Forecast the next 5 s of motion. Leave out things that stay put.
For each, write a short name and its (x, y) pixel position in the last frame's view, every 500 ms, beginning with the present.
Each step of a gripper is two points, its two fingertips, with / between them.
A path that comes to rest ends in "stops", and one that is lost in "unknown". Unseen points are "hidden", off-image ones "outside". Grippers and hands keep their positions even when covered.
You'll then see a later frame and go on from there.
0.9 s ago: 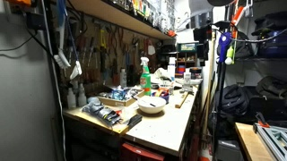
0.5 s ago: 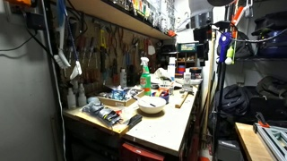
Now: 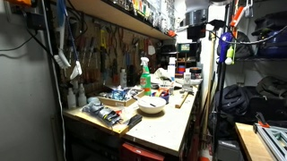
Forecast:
gripper: (197, 62)/(194, 67) (169, 64)/(164, 70) (167, 63)/(163, 69) (160, 73)/(158, 75) (145, 85)/(141, 88) (135, 86)/(129, 87) (124, 86)/(115, 85) (120, 93)/(110, 94) (117, 93)/(108, 94) (114, 93)/(106, 95) (113, 96)/(111, 97)

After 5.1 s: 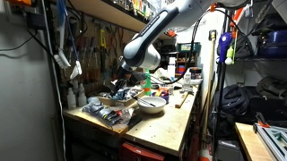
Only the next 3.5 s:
blue and clear plastic packet: (118, 95) (117, 92) (121, 83) (134, 84) (145, 86) (144, 89) (142, 93) (141, 97)
gripper: (113, 95)/(112, 96) (112, 89)/(110, 89) (119, 78)/(117, 79) (140, 75)/(138, 75) (141, 83)/(140, 84) (141, 88)/(140, 89) (139, 92)/(137, 93) (138, 91)/(134, 94)

